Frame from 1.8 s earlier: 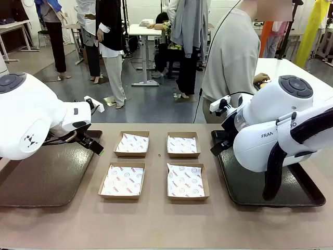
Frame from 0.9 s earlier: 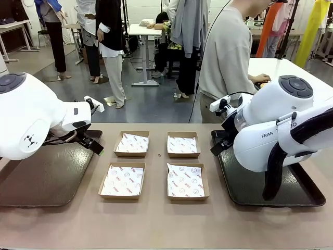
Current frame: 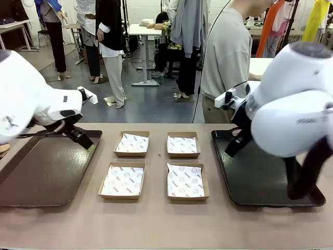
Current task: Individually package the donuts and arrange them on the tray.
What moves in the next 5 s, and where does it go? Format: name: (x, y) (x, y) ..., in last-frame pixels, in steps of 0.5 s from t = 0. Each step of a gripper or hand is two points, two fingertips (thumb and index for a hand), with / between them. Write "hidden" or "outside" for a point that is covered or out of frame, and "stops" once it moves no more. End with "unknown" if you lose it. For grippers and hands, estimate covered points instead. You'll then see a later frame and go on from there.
small black serving tray: hidden (271, 86) (268, 93) (264, 97) (249, 95) (224, 92) (189, 91) (169, 94) (164, 101) (159, 107) (156, 110)
purple and white sprinkled donut: hidden (266, 87) (257, 91) (247, 93) (231, 89) (209, 84) (177, 82) (159, 85) (153, 90) (147, 96) (143, 98)
chocolate donut: hidden (284, 86) (278, 94) (268, 98) (246, 97) (216, 92) (178, 89) (158, 93) (151, 100) (145, 107) (142, 110)
yellow donut: hidden (261, 81) (256, 85) (254, 87) (245, 86) (228, 84) (197, 83) (180, 86) (176, 92) (173, 97) (170, 99)
red donut: hidden (278, 81) (276, 87) (274, 92) (260, 93) (235, 91) (199, 90) (180, 95) (176, 101) (173, 108) (171, 110)
hand on the left: outside (272, 90)/(280, 94) (264, 95)/(268, 103) (249, 97)/(249, 105) (225, 92)/(222, 98) (196, 85)/(193, 91) (162, 81)/(158, 86) (141, 85)/(137, 89) (132, 91)/(128, 95) (124, 98)/(120, 102) (119, 101)/(116, 106)
hand on the right: (259, 80)/(267, 79) (257, 77)/(264, 77) (259, 81)/(265, 82) (266, 85)/(271, 86) (262, 87)/(268, 89) (246, 87)/(252, 91) (214, 88)/(219, 92) (197, 92)/(203, 96) (197, 98)/(202, 102) (196, 104)/(202, 108) (194, 106)/(200, 109)
robot's left gripper: (92, 148)/(75, 136) (66, 158)/(52, 144) (77, 152)/(63, 146) (62, 121)/(62, 138) (34, 120)/(37, 143) (23, 128)/(23, 150) (24, 131)/(22, 152) stops
robot's right gripper: (245, 139)/(228, 155) (283, 156)/(264, 172) (275, 149)/(257, 154) (304, 127)/(305, 106) outside (332, 181)/outside stops

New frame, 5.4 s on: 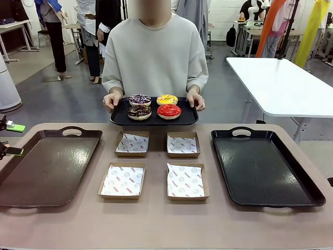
small black serving tray: (155, 111) (159, 107) (166, 105) (168, 104) (168, 102) stops
purple and white sprinkled donut: (140, 100) (144, 97) (151, 95) (154, 93) (155, 92) stops
chocolate donut: (139, 112) (144, 108) (152, 106) (154, 104) (155, 102) stops
yellow donut: (167, 100) (170, 98) (177, 96) (180, 94) (180, 92) stops
red donut: (169, 111) (173, 108) (179, 106) (181, 103) stops
hand on the left: (116, 104)/(113, 109) (121, 100)/(118, 106) (128, 98)/(126, 103) (132, 96)/(129, 101) (134, 96)/(131, 101) (136, 98)/(132, 100) stops
hand on the right: (192, 106)/(198, 110) (194, 104)/(200, 107) (200, 101)/(205, 104) (202, 100)/(207, 103) (202, 100)/(207, 102) (203, 99)/(208, 102) stops
robot's left gripper: (24, 131)/(22, 152) (26, 129)/(24, 149) (68, 99)/(53, 112) (96, 116)/(74, 119) (112, 128)/(91, 128) (123, 139)/(104, 138) (127, 142)/(107, 141) (127, 142)/(107, 141) (126, 139)/(106, 138) (121, 142)/(113, 142) (118, 141)/(117, 141)

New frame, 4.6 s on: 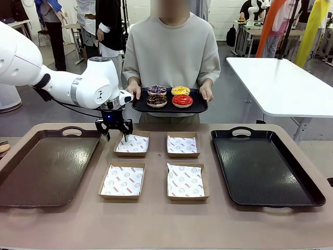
small black serving tray: (170, 101) (170, 101) (170, 100) (170, 99) (171, 99) (172, 101) (174, 104) (174, 106) (174, 107) (172, 106) (169, 105)
purple and white sprinkled donut: (157, 91) (157, 91) (157, 90) (157, 89) (157, 88) (154, 85) (151, 81) (143, 94) (134, 115) (132, 115) (126, 113)
chocolate donut: (157, 101) (157, 101) (157, 100) (157, 99) (158, 100) (159, 102) (160, 105) (161, 107) (161, 109) (159, 108) (154, 105)
red donut: (182, 101) (183, 101) (183, 100) (183, 99) (184, 99) (185, 102) (185, 104) (186, 106) (186, 107) (184, 106) (179, 105)
paper-lined cardboard box: (132, 144) (132, 144) (132, 143) (132, 133) (131, 115) (131, 115) (131, 114) (131, 115) (131, 116) (130, 115) (123, 113)
hand on the left: (138, 98)/(133, 100) (138, 98)/(133, 100) (138, 97)/(133, 99) (137, 95)/(132, 98) (137, 90)/(132, 94) (139, 86)/(142, 87) (141, 82)/(152, 79) (144, 94)/(147, 94) (146, 106)/(136, 113) (143, 88)/(137, 90) (136, 94)/(131, 96)
robot's left gripper: (120, 141)/(116, 141) (118, 141)/(117, 141) (118, 140)/(118, 140) (117, 129)/(117, 129) (115, 108)/(115, 108) stops

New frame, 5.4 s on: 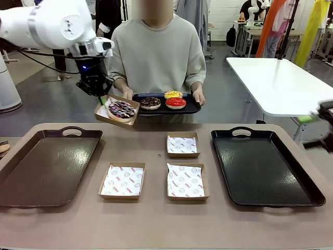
purple and white sprinkled donut: (121, 111) (99, 118) (78, 126) (75, 129) (73, 131) (72, 136) (69, 142) (69, 141) (69, 141) (70, 141) (73, 141)
chocolate donut: (150, 103) (152, 102) (156, 99) (157, 99) (156, 99) (155, 98) (154, 98) stops
yellow donut: (173, 95) (176, 94) (179, 92) (180, 91) (179, 91) (178, 90) (177, 89) stops
red donut: (176, 103) (178, 102) (181, 99) (182, 99) (181, 99) (180, 98) (179, 98) stops
paper-lined cardboard box: (118, 111) (95, 117) (73, 126) (70, 128) (68, 130) (66, 135) (64, 141) (64, 141) (64, 140) (65, 140) (68, 140)
hand on the left: (130, 99)/(125, 101) (132, 99)/(128, 101) (136, 97)/(132, 100) stops
hand on the right: (198, 101)/(201, 105) (200, 100)/(203, 103) (203, 98)/(207, 102) (204, 98)/(207, 101) (203, 97)/(207, 100) (202, 94)/(205, 99) (201, 93)/(204, 98) outside outside outside outside
robot's left gripper: (103, 103)/(103, 103) (77, 107)/(77, 107) (58, 118)/(58, 118) (54, 123)/(53, 124) (54, 123)/(53, 124) (54, 127)/(54, 127) (52, 132)/(52, 132) (50, 133)/(50, 133) (51, 133)/(50, 133) (51, 134)/(51, 134) (56, 134)/(56, 134)
robot's right gripper: (304, 145)/(298, 120) (256, 119)/(239, 101) (235, 125)/(213, 115) (231, 130)/(209, 121) (231, 130)/(209, 121) (231, 133)/(208, 127) (216, 129)/(194, 126) (204, 131)/(183, 129) (207, 132)/(186, 130) (206, 132)/(185, 130) (207, 138)/(187, 136)

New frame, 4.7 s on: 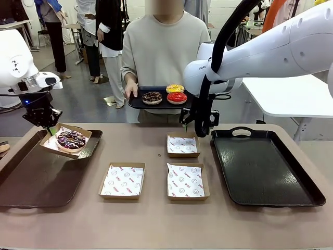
purple and white sprinkled donut: (71, 141) (74, 141) (76, 141) (78, 140) (80, 140) (80, 141) stops
paper-lined cardboard box: (66, 141) (69, 140) (71, 140) (73, 139) (75, 139) (76, 141) (75, 143) stops
paper-lined cardboard box: (183, 145) (183, 145) (183, 145) (183, 145) (183, 145) (183, 145) (183, 145) (183, 145) (181, 142) (183, 121) (181, 115)
hand on the left: (135, 96)/(128, 98) (136, 97)/(129, 99) (136, 97)/(129, 99) (137, 97)/(129, 100) (137, 97)/(130, 100) (136, 97)/(129, 100) (136, 97)/(129, 99) (135, 97)/(128, 99) (135, 96)/(128, 98) (134, 93)/(126, 96) (136, 83)/(127, 91)
robot's left gripper: (53, 134)/(53, 134) (57, 134)/(57, 134) (57, 134)/(57, 134) (59, 133)/(59, 133) (62, 133)/(62, 133) (63, 135)/(63, 135) (68, 134)/(58, 133) (71, 132)/(53, 132) (72, 129)/(50, 131) (50, 115)/(31, 126) outside
robot's right gripper: (207, 134)/(187, 132) (207, 141)/(186, 139) (207, 142)/(187, 140) (207, 142)/(187, 140) (207, 143)/(187, 142) (206, 144)/(187, 142) (202, 145)/(190, 144) (197, 145)/(196, 145) (196, 143)/(196, 143) (199, 121)/(199, 120) (198, 114)/(197, 114)

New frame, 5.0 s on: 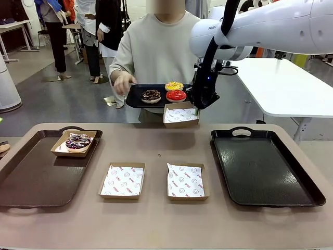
small black serving tray: (163, 96) (163, 98) (163, 99) (163, 99) (163, 100) (159, 101) (155, 102) (155, 102) (160, 102) (164, 102) (167, 102)
chocolate donut: (151, 96) (150, 99) (160, 103) (176, 110) (180, 112) (181, 114) (181, 114) (189, 114) (212, 115) (233, 120) (237, 129)
yellow donut: (174, 87) (173, 89) (173, 90) (172, 90) (172, 90) (170, 92) (167, 94) (167, 94) (171, 94) (175, 93) (179, 94)
red donut: (176, 96) (175, 98) (175, 99) (175, 99) (175, 100) (172, 101) (168, 102) (169, 102) (172, 102) (177, 102) (180, 102)
paper-lined cardboard box: (181, 115) (181, 114) (181, 114) (181, 114) (181, 115) (181, 115) (181, 115) (191, 115) (216, 116) (238, 121) (243, 130)
hand on the left: (136, 83)/(127, 91) (152, 92)/(149, 100) (169, 99)/(168, 107) (187, 105)/(186, 113) (162, 95)/(158, 103) (133, 93)/(126, 99) (123, 101)/(116, 104) (123, 101)/(117, 104) (126, 101)/(121, 103) (131, 100)/(125, 103) (134, 100)/(129, 103)
hand on the right: outside outside outside outside outside outside (191, 98)/(195, 102) (191, 98)/(195, 102) (195, 99)/(198, 104) (199, 100)/(202, 105) (202, 101)/(206, 105)
robot's left gripper: outside outside outside outside outside outside outside outside outside (35, 105)/(19, 122) (70, 115)/(48, 125)
robot's right gripper: (198, 114)/(197, 114) (197, 114)/(197, 113) (197, 114)/(197, 113) (197, 114)/(197, 113) (197, 114)/(197, 113) (197, 114)/(197, 113) (197, 114)/(197, 113) (197, 114)/(197, 113) (215, 110)/(215, 110) (257, 118)/(256, 118) (260, 131)/(259, 131)

